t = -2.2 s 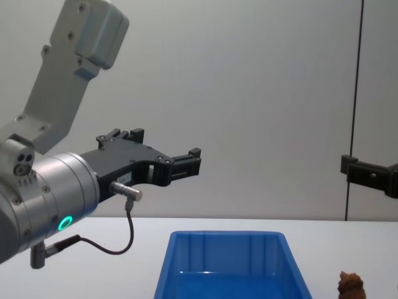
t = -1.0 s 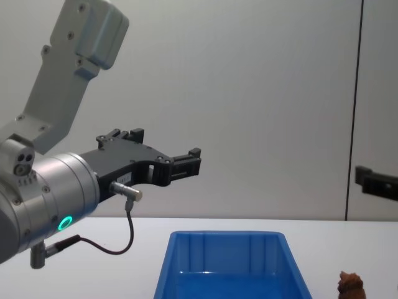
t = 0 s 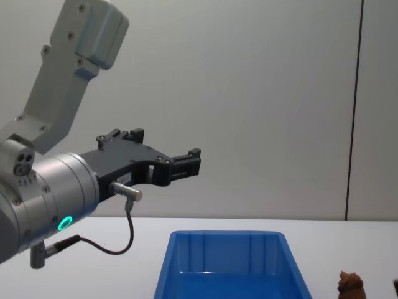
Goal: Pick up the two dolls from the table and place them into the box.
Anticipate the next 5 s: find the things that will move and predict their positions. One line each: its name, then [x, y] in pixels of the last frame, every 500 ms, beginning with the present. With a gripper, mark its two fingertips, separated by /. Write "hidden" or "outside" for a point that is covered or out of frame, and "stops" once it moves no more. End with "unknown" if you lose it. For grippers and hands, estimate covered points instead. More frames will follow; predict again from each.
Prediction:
pink toy pig: hidden hidden hidden hidden [378, 231] [323, 223] hidden hidden hidden hidden hidden
right gripper: [396, 289]/[397, 269] outside outside outside [372, 246]/[387, 233] [315, 238]/[332, 225] [302, 248]/[327, 232] [300, 262]/[335, 242] [298, 277]/[343, 253] [350, 289]/[377, 266] [382, 296]/[397, 274]

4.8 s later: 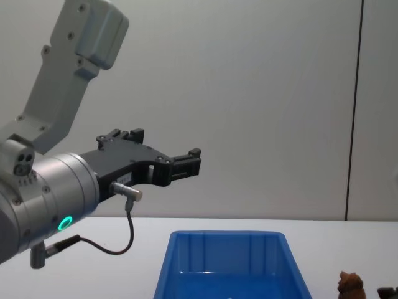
brown toy lion: [352, 290] [348, 290] [346, 288] [343, 250] [302, 241] [252, 289] [244, 292] stops
left gripper: [196, 160]/[139, 137] [196, 160]/[139, 137] [196, 160]/[139, 137] [196, 160]/[139, 137] [196, 160]/[139, 137] [196, 160]/[139, 137] [196, 160]/[139, 137] [189, 163]/[132, 139] [156, 176]/[97, 150] [122, 215]/[59, 190] [108, 273]/[49, 251]
right gripper: [382, 296]/[397, 274] outside [357, 298]/[373, 298] [335, 267]/[352, 255] [301, 236]/[321, 224] [265, 242]/[297, 229] [278, 235]/[325, 216] [317, 225]/[363, 205] [331, 221]/[377, 201] [335, 220]/[381, 199] [337, 219]/[382, 199]

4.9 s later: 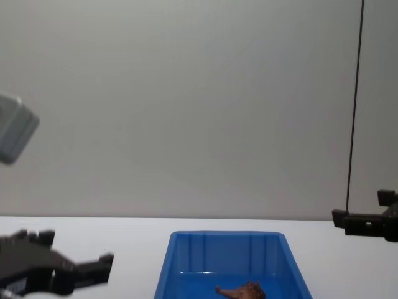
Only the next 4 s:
round blue toy: hidden hidden hidden hidden hidden hidden [105, 289] [149, 229] [212, 253]
left gripper: [108, 267]/[48, 239] [108, 298]/[52, 296] outside outside outside outside [115, 289]/[91, 286] [159, 228]/[138, 217] [214, 190]/[186, 172]

